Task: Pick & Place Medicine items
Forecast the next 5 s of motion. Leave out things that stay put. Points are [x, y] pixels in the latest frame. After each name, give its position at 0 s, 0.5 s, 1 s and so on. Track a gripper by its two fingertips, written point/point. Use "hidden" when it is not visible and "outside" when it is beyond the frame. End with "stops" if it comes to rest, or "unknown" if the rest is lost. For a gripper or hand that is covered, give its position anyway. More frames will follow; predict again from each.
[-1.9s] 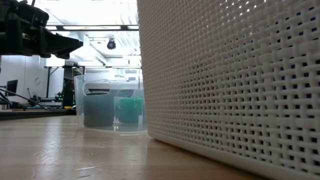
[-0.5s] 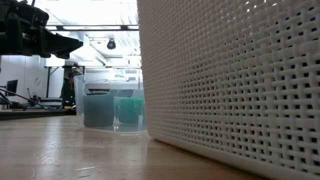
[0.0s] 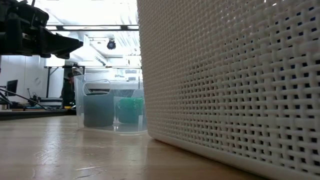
robot's right gripper: outside outside outside outside outside [256, 14]/[256, 14] [265, 47]/[265, 47] [264, 35]/[264, 35] [269, 14]/[269, 14] [278, 14]/[278, 14] [296, 4]/[296, 4]

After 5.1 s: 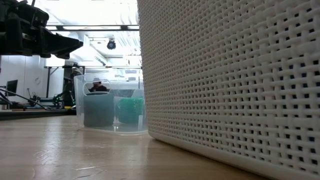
white woven plastic basket: [235, 80] [235, 80] [235, 80] [235, 80] [235, 80] [235, 80] [235, 80] [235, 80] [235, 80] [239, 78] [246, 76]
robot's right gripper: [301, 4]/[299, 5] outside/[294, 0] outside/[282, 4] outside outside outside outside/[206, 0] [198, 4]/[195, 17] outside/[233, 7] outside outside/[284, 34]

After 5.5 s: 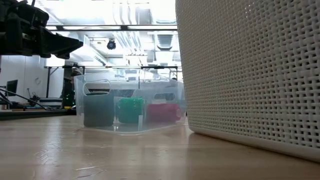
robot's right gripper: outside/[268, 10] outside outside outside outside outside [237, 4]/[237, 4] [249, 15]/[249, 15] [254, 15]/[254, 15] [254, 26]/[254, 26] [254, 31]/[254, 31]

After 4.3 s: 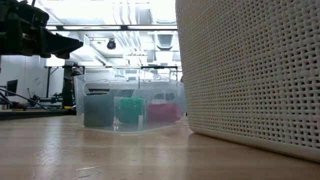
robot's right gripper: [258, 11]/[258, 11] [252, 29]/[252, 29] [257, 43]/[257, 43] [253, 55]/[253, 55] [249, 66]/[249, 66] [243, 72]/[243, 72] stops

